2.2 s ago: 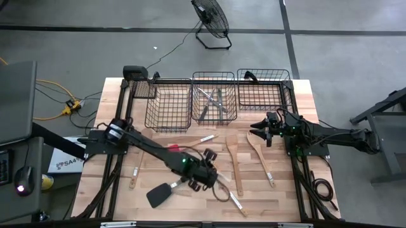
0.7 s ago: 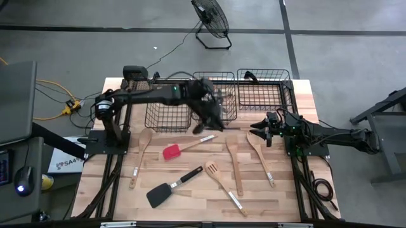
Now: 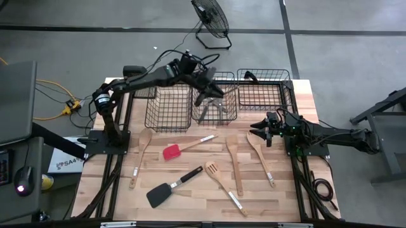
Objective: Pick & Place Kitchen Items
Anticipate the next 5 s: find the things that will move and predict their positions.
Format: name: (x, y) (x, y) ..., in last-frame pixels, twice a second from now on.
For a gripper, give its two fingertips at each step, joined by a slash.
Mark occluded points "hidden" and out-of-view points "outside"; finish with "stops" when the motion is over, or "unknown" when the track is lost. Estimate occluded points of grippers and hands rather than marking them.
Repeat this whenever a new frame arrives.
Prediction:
metal table knife: (215, 102) (221, 77) (217, 83) (212, 90) (210, 95) (213, 97) (214, 101) (213, 106) (209, 107) stops
robot's left gripper: (224, 95)/(224, 97) (221, 76)/(221, 78) (216, 78)/(216, 79) (211, 87)/(212, 88) (213, 93)/(214, 94) (215, 95)/(216, 95) (215, 97)/(216, 98) (215, 97)/(216, 98) (218, 97)/(218, 97) (201, 98)/(201, 98) (185, 105)/(185, 105)

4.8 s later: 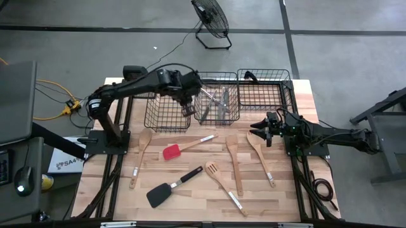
plain wooden spoon: (140, 156) (140, 156) (140, 156) (140, 156) (140, 156) (140, 156) (141, 157) (140, 158) (136, 164) (141, 167) (153, 171)
robot's left gripper: (189, 100)/(189, 100) (175, 119)/(175, 119) (156, 131)/(156, 131) (139, 142)/(140, 142) (138, 147)/(144, 150) (138, 149)/(145, 152) (140, 153)/(145, 156) (142, 155)/(144, 157) (138, 159)/(141, 161) (143, 161)/(146, 163) (157, 168)/(159, 170)

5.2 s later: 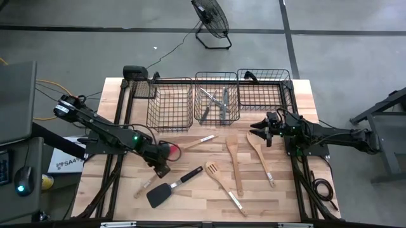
plain wooden spoon: (158, 173) (177, 163) (180, 148) (182, 132) (178, 117) (173, 103) (170, 94) (170, 95) stops
robot's left gripper: (164, 169)/(165, 171) (182, 162)/(182, 165) (194, 143)/(195, 147) (189, 118)/(191, 121) (181, 96)/(183, 99) (174, 90)/(176, 92) (172, 91)/(174, 92) (172, 92)/(175, 93) stops

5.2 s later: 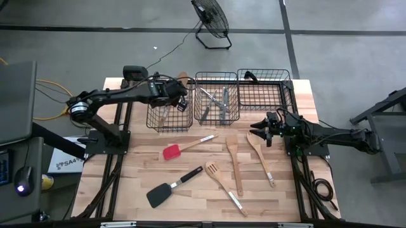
robot's left gripper: (173, 95)/(176, 96) (172, 96)/(175, 98) (173, 100)/(175, 102) (173, 101)/(176, 102) (173, 101)/(176, 102) (173, 101)/(177, 103) (172, 99)/(177, 103) (173, 97)/(178, 100) (180, 101)/(184, 107) (181, 120)/(184, 127) (181, 136)/(184, 143)

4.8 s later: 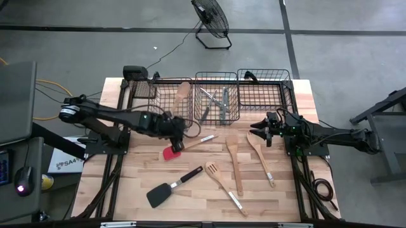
red spatula with wooden handle: (188, 146) (188, 146) (188, 146) (188, 146) (188, 146) (188, 146) (188, 146) (189, 148) (194, 152) (202, 150) (206, 147)
robot's left gripper: (182, 129)/(184, 136) (184, 143)/(186, 151) (185, 144)/(186, 151) (184, 144)/(186, 150) (181, 146)/(183, 152) (180, 149)/(181, 153) (180, 150)/(181, 152) (182, 151)/(183, 154) (187, 153)/(188, 155) (197, 151)/(197, 153) (200, 147)/(201, 150)

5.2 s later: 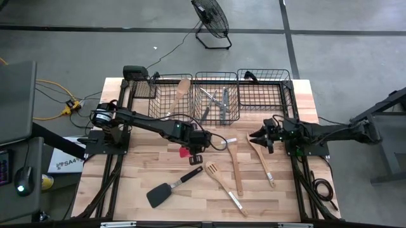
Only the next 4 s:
red spatula with wooden handle: (208, 146) (218, 143) (229, 140) (235, 136) (238, 129) (243, 126) (247, 126) stops
robot's left gripper: (201, 146)/(201, 148) (208, 144)/(209, 147) (220, 141)/(220, 144) (227, 133)/(227, 137) (228, 130)/(228, 134) (231, 124)/(231, 127) (235, 127)/(235, 130) (235, 130)/(235, 134) (235, 130)/(235, 133)
robot's right gripper: (249, 141)/(249, 137) (249, 146)/(249, 141) (248, 147)/(248, 142) (246, 144)/(246, 138) (247, 136)/(248, 129) (250, 132)/(254, 119) (250, 129)/(253, 114) (252, 129)/(253, 116) (256, 125)/(256, 118)

